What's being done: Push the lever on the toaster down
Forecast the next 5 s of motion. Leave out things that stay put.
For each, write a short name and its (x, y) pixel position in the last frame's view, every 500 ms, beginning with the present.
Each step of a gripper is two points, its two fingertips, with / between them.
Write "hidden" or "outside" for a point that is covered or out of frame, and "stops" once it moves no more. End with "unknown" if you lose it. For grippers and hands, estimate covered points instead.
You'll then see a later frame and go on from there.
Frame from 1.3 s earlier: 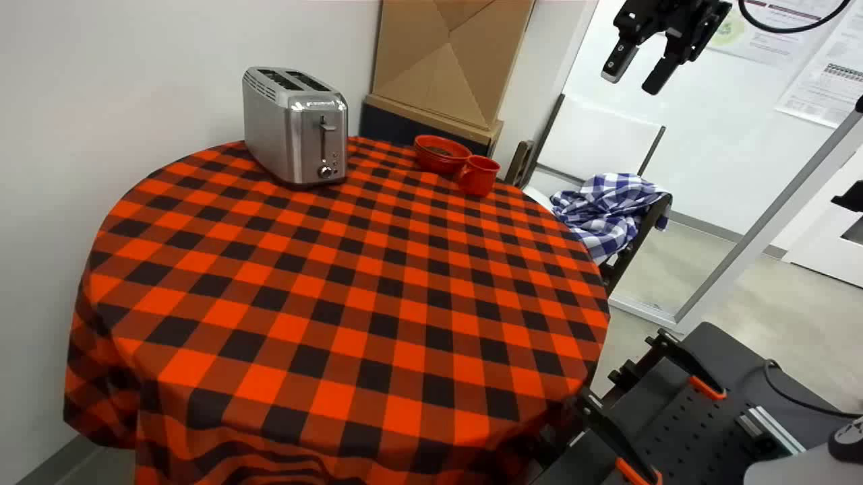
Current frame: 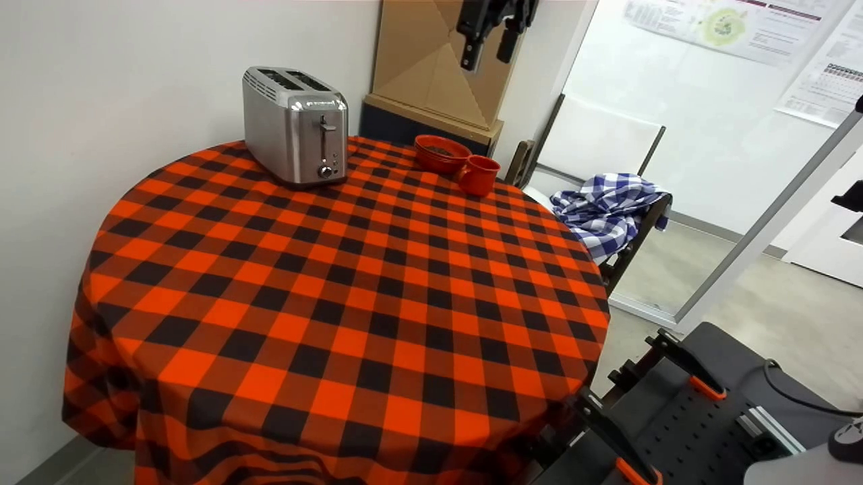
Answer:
toaster lever: (328, 128) (328, 128) (328, 128) (328, 128) (328, 128) (328, 128) (328, 128) (328, 136) (328, 147) (328, 160) (328, 160)
gripper: (499, 60)/(466, 72) (436, 69)/(409, 77) (381, 80)/(374, 82) (358, 96)/(356, 97) (347, 101)/(346, 102) (344, 110)/(342, 111) (339, 120)/(337, 121) (332, 129)/(330, 130) (330, 146)/(329, 146) (330, 157)/(329, 158) (331, 160)/(321, 166)

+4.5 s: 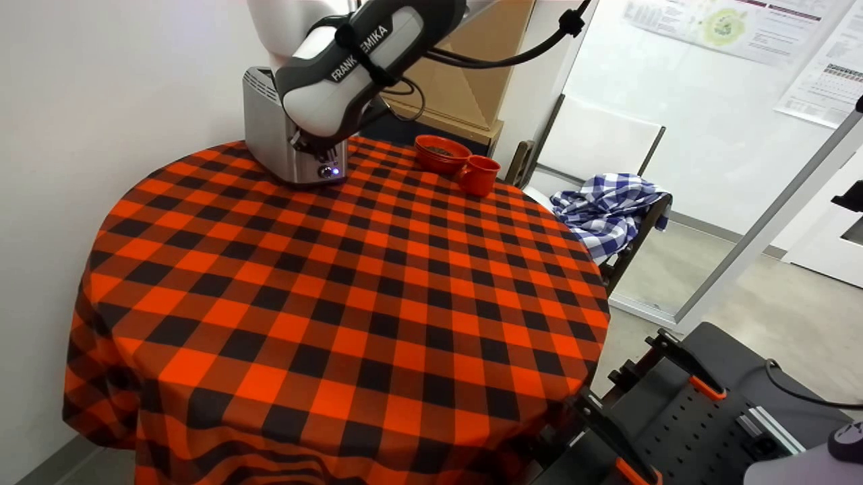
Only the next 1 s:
gripper: (331, 157)/(329, 158) (332, 160)/(321, 166) (400, 125)/(374, 144)

